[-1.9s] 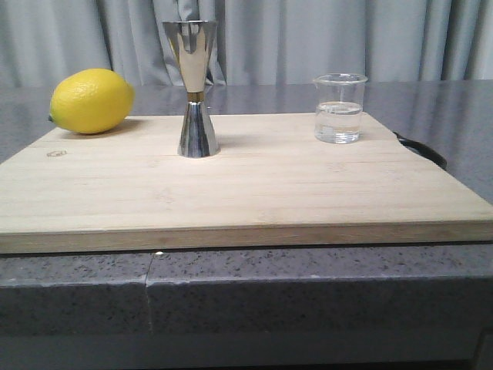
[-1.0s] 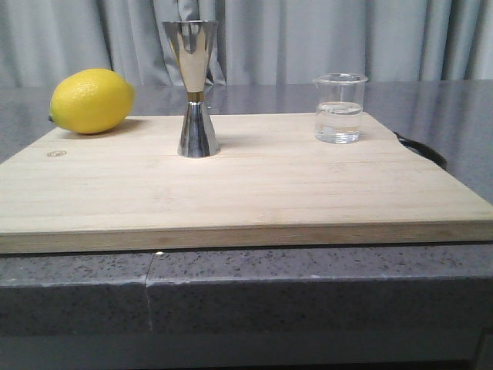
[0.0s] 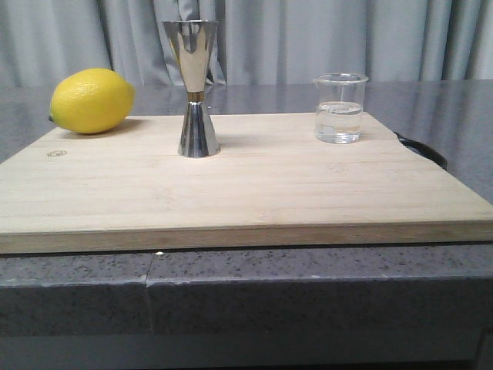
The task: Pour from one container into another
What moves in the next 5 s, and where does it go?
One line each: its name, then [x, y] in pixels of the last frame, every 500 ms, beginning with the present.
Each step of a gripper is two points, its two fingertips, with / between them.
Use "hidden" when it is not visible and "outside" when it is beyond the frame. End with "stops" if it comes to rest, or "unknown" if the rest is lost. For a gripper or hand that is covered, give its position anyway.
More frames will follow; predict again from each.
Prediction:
robot's left gripper: outside outside outside outside outside outside outside [113, 58]/[125, 49] [176, 69]/[190, 68] [212, 75]/[227, 76] [221, 64]/[227, 63]

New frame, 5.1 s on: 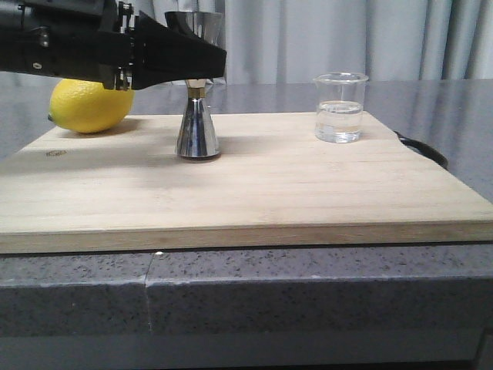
steel double-cone jigger: [196, 84] [200, 49] stops
small glass beaker: [339, 108] [339, 108] [339, 108] [339, 108] [339, 108] [339, 108] [330, 109] [340, 87] [353, 2] hidden hidden
robot's left gripper: [221, 64]/[228, 63] [226, 36]/[232, 32] stops
robot's right gripper: outside outside [389, 77]/[449, 74] [345, 87]/[411, 80] [333, 105]/[385, 99] [299, 118]/[343, 109] [303, 119]/[335, 112] [318, 95]/[350, 88] outside outside outside

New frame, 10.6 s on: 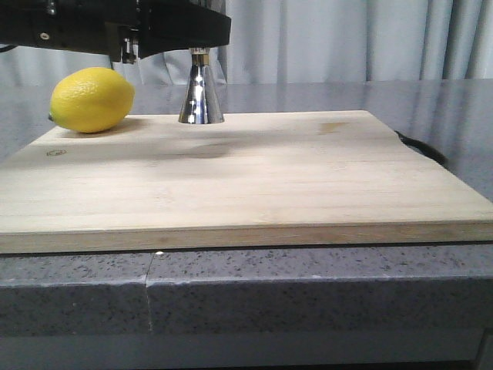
small glass beaker: hidden hidden hidden [360, 72] [338, 98] [333, 102] [344, 102] stops
robot's right gripper: outside outside [360, 20]/[388, 23] [337, 88]/[363, 82] [317, 109]/[341, 102] [309, 116]/[334, 109] [325, 89]/[372, 79] [365, 18]/[424, 16] outside/[430, 3] [456, 50]/outside outside

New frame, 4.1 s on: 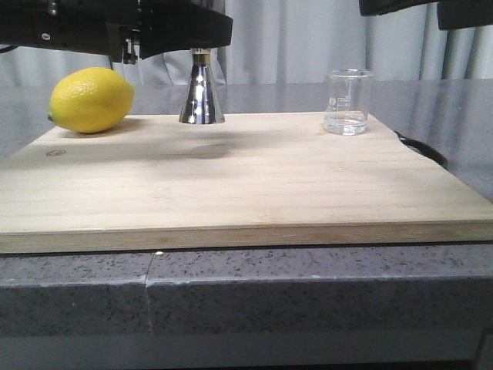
steel double-cone jigger: [200, 47] [200, 47] [200, 47] [200, 47] [198, 58] [196, 80] [195, 87] stops
robot's left gripper: [226, 35]/[232, 31] [226, 35]/[232, 31] [226, 35]/[232, 31] [226, 35]/[232, 31] [226, 34]/[232, 33] [222, 70]/[227, 74] [222, 69]/[227, 74] [222, 69]/[227, 74] [222, 69]/[227, 74] [221, 68]/[227, 74] [208, 72]/[223, 80]
robot's right gripper: outside/[431, 10] [477, 24]/outside outside outside stops

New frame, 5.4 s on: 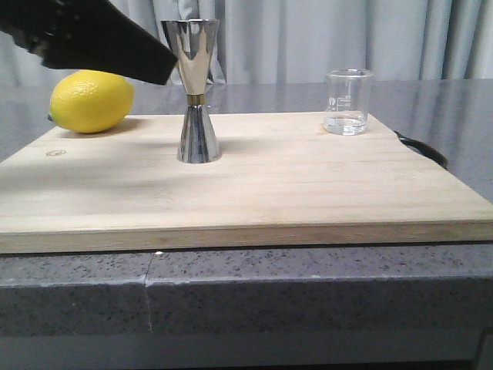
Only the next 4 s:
robot's left gripper: [162, 52]/[172, 61] outside outside stops

